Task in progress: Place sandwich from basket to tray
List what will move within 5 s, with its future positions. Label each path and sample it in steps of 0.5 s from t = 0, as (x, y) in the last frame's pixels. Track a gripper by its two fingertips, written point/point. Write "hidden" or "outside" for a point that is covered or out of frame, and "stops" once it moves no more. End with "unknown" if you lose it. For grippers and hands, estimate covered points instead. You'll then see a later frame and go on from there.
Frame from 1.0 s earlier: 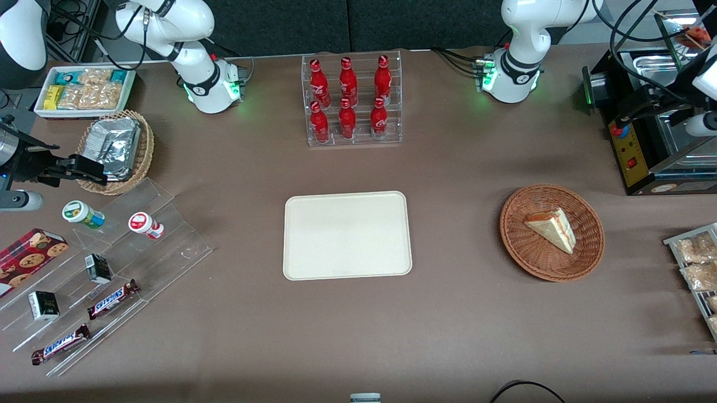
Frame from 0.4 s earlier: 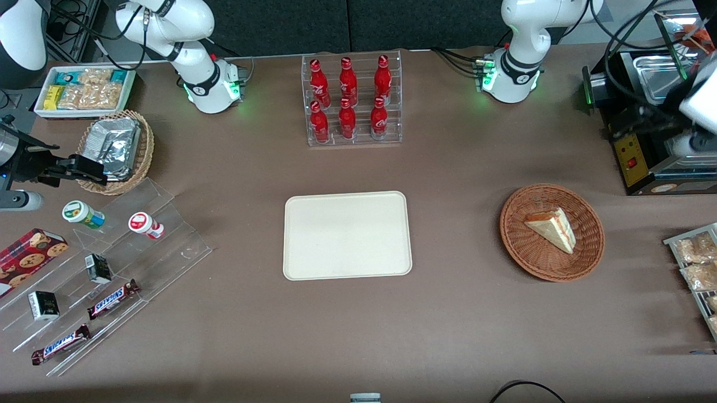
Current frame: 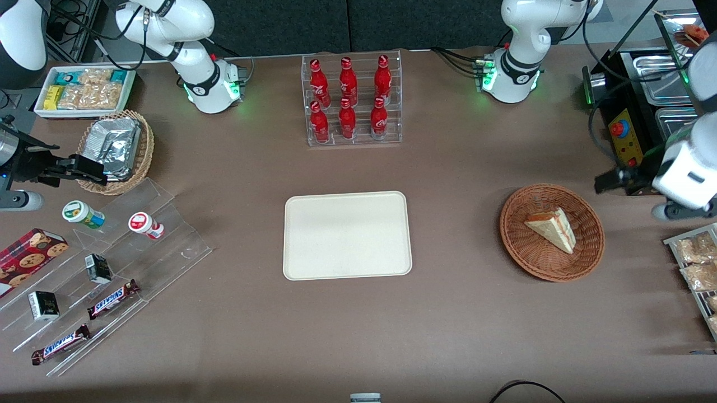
triangular sandwich: (552, 228) (552, 228) (552, 228) (552, 228) (552, 228) (552, 228) (549, 229) (541, 229) (533, 229) (497, 225) (441, 218)
gripper: (598, 189)/(641, 182) (579, 223)/(611, 207) (562, 231)/(583, 209) (554, 228)/(572, 206) (552, 229)/(568, 207) (549, 232)/(564, 210) (549, 230)/(558, 215) (551, 230)/(555, 224) (544, 224)/(550, 218) (489, 211)/(496, 206) (433, 201)/(441, 199)

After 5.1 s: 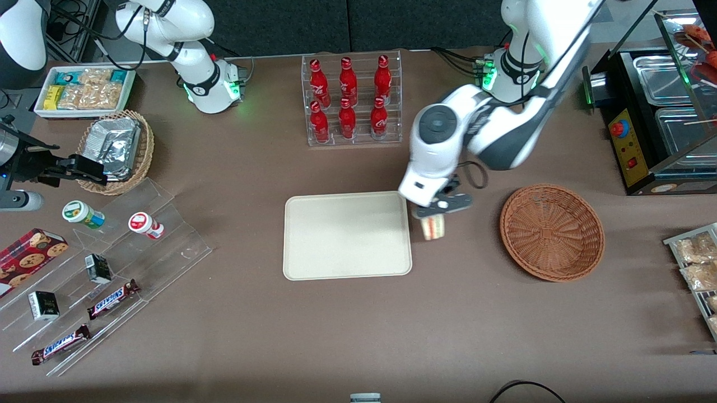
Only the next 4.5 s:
triangular sandwich: (432, 217) (408, 221) (384, 225) (369, 227) stops
gripper: (426, 201)/(434, 199) (388, 199)/(394, 198) (370, 210)/(376, 209) (367, 216)/(374, 216) (360, 218)/(377, 216) (364, 228)/(395, 221) (413, 223)/(447, 206) (462, 212)/(499, 191) (550, 172)/(595, 158) (622, 132)/(671, 127)

